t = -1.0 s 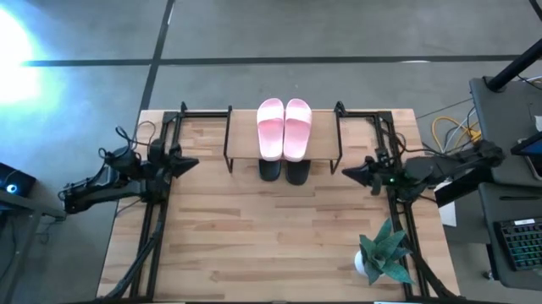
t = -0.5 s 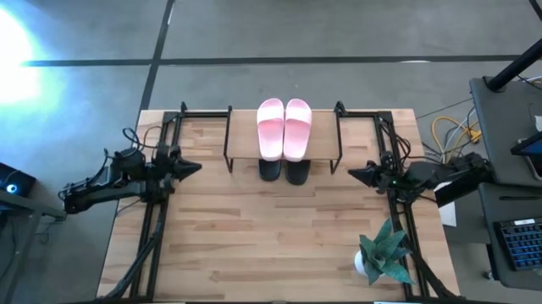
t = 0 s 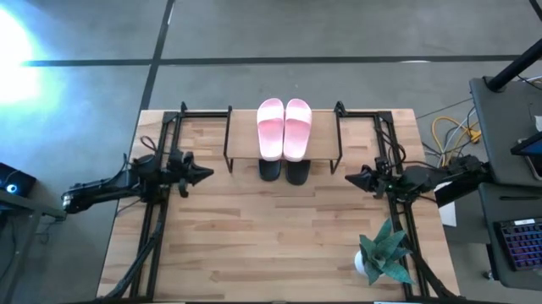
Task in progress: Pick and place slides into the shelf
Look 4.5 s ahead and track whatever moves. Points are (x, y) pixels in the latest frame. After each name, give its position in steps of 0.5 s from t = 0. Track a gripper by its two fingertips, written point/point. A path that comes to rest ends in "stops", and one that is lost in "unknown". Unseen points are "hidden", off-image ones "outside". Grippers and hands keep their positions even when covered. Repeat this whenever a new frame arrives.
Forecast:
robot's right gripper: (345, 177)/(345, 177) (345, 175)/(345, 175) (352, 192)/(352, 192) (355, 189)/(355, 189) (352, 195)/(352, 195) (346, 195)/(346, 195) (342, 180)/(342, 180) stops

